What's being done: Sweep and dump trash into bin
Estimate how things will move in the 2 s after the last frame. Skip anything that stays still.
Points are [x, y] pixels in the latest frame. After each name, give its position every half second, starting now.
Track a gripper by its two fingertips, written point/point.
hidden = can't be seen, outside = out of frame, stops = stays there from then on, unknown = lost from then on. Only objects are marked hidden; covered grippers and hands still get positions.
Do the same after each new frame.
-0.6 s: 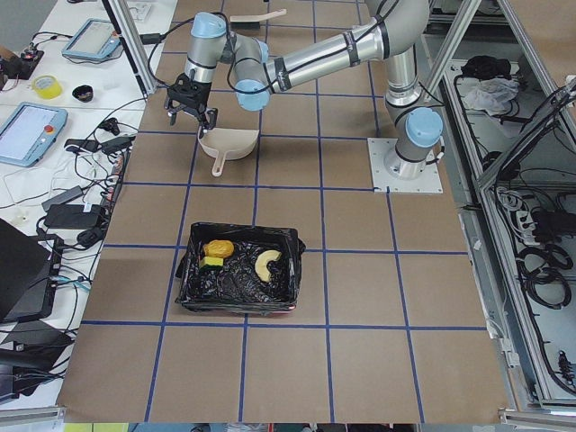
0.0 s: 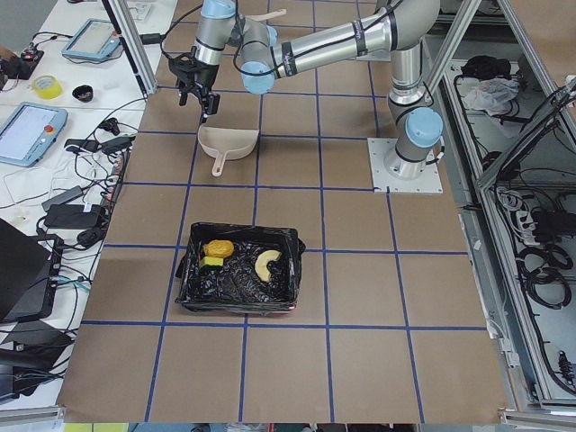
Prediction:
black two-finger gripper: [182, 104]/[203, 121] [210, 81]/[221, 98] [237, 58]/[238, 76] [250, 57]/[247, 75] [258, 56]/[253, 74]

